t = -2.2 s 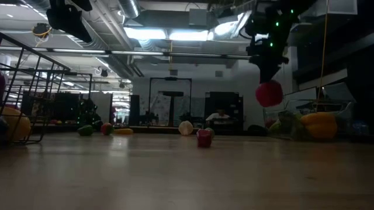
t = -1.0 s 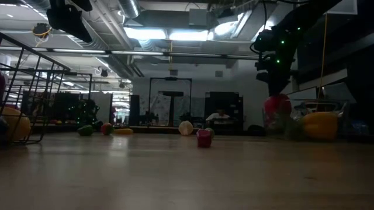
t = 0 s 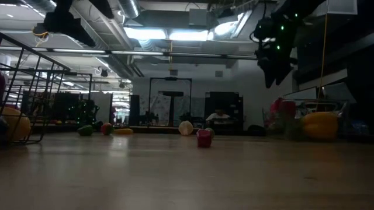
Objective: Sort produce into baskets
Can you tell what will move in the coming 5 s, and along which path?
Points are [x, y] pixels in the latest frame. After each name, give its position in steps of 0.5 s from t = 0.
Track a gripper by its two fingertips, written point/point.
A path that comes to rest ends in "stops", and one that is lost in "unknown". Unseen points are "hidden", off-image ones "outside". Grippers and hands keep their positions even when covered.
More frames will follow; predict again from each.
red-green mango: [106, 129] [106, 129] [106, 129] [106, 129] [106, 129] [106, 129] [106, 129] [106, 129] [107, 129] [104, 117] [97, 97]
robot's left gripper: [95, 45]/[111, 19] [107, 56]/[125, 42] [105, 69]/[123, 62] [105, 95]/[120, 98] [104, 117]/[118, 123] [103, 125]/[115, 130] [104, 126]/[114, 130] [104, 127]/[113, 129] [106, 128]/[112, 129] [106, 127]/[111, 128] [102, 103]/[106, 102]
robot's right gripper: [268, 88]/[278, 85] [248, 67]/[255, 73] [232, 54]/[236, 63] [230, 39]/[228, 52] [224, 33]/[219, 47] stops

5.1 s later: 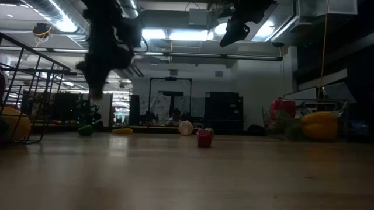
red-green mango: [96, 93] [46, 49] hidden hidden hidden hidden hidden hidden hidden hidden hidden
dark green pepper: [85, 131] [85, 131] [85, 131] [85, 131] [85, 131] [85, 131] [85, 131] [85, 131] [85, 131] [86, 131] [112, 125]
robot's left gripper: [96, 95]/[100, 94] [46, 53]/[50, 47] [3, 30]/[2, 19] outside [3, 55]/outside [94, 70]/[98, 62] [87, 98]/[96, 98] [87, 119]/[95, 120] [82, 130]/[90, 133] [84, 134]/[90, 136] [105, 132]/[110, 131]

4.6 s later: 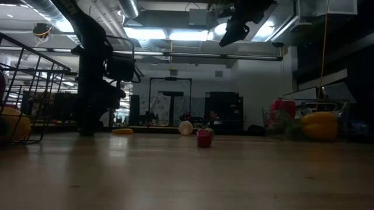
dark green pepper: [87, 131] [118, 124] [158, 81] [178, 49] [184, 28] [181, 25] [177, 29] [175, 32] stops
robot's left gripper: [84, 134]/[89, 136] [116, 128]/[121, 126] [168, 88]/[169, 80] [187, 45]/[185, 33] [191, 32]/[187, 20] [188, 26]/[183, 13] [182, 35]/[176, 22] stops
robot's right gripper: [226, 32]/[220, 46] [226, 32]/[220, 46] [221, 29]/[214, 41] [212, 4]/[200, 17] outside [189, 17]/[175, 24] [190, 11]/[176, 21] [186, 16]/[178, 22] [184, 25]/[176, 29] stops

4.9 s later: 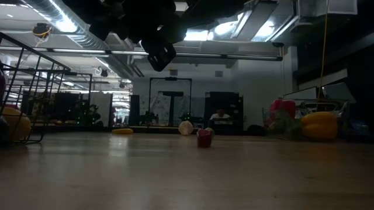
dark green pepper: [175, 32] [175, 32] [175, 32] [174, 33] [181, 42] [218, 63] [273, 99] [281, 106] [289, 105] [300, 118] [307, 127]
robot's left gripper: [182, 34]/[176, 21] [182, 35]/[176, 21] [182, 34]/[176, 21] [181, 35]/[176, 22] [190, 48]/[183, 24] [191, 54]/[184, 31] [190, 58]/[184, 37] stops
robot's right gripper: [185, 23]/[176, 28] [183, 23]/[179, 26] [182, 22]/[179, 24] [180, 22]/[180, 23] [182, 28]/[182, 28] [218, 54]/[218, 54] [277, 92]/[277, 92] [283, 100]/[283, 99] [292, 95]/[292, 95] [294, 98]/[292, 95] [291, 98]/[288, 95]

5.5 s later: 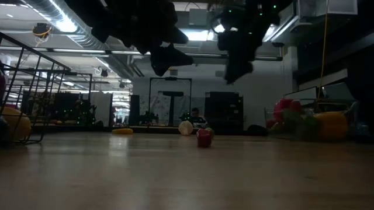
small pale green vegetable: [209, 134] [209, 134] [209, 134] [209, 134] [209, 134] [210, 130] [220, 114] [242, 98] [271, 87] [310, 92] [314, 103]
robot's left gripper: [191, 60]/[186, 41] [185, 71]/[179, 53] [181, 75]/[176, 58] [181, 75]/[176, 58] [180, 76]/[175, 59] [180, 77]/[174, 60] [180, 77]/[174, 60] [180, 77]/[174, 60] [179, 78]/[174, 60] [181, 81]/[178, 67] [182, 87]/[184, 76]
robot's right gripper: [227, 80]/[229, 85] [206, 106]/[208, 108] [204, 126]/[206, 125] [204, 128]/[207, 126] [206, 138]/[208, 136] [206, 138]/[208, 137] [216, 119]/[216, 118] [247, 91]/[246, 90] [271, 90]/[269, 88] [311, 95]/[309, 93] [315, 104]/[310, 100]

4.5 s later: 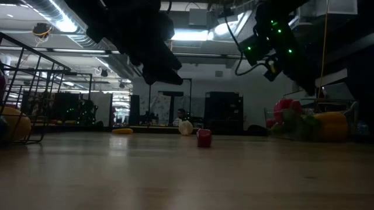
small pale green vegetable: [310, 92] [314, 103] [314, 103] [307, 105] [306, 106] [306, 106] [306, 106] [303, 107] [304, 110] [306, 115] [306, 117]
yellow corn cob: [123, 131] [123, 131] [123, 131] [123, 131] [123, 131] [123, 131] [123, 131] [123, 131] [123, 131] [125, 132] [133, 130]
robot's left gripper: [181, 81]/[178, 67] [182, 87]/[184, 76] [163, 94]/[170, 89] [130, 114]/[139, 112] [122, 119]/[130, 120] [120, 122]/[126, 125] [121, 124]/[125, 128] [124, 119]/[130, 121] [119, 133]/[125, 135] [122, 135]/[124, 135] [125, 133]/[126, 134]
robot's right gripper: [311, 95]/[309, 93] [315, 104]/[310, 100] [316, 105]/[309, 100] [308, 108]/[303, 103] [306, 108]/[302, 103] [306, 108]/[302, 103] [306, 108]/[302, 103] [302, 109]/[298, 104] [302, 109]/[298, 104] [305, 109]/[301, 105] [298, 94]/[296, 93]

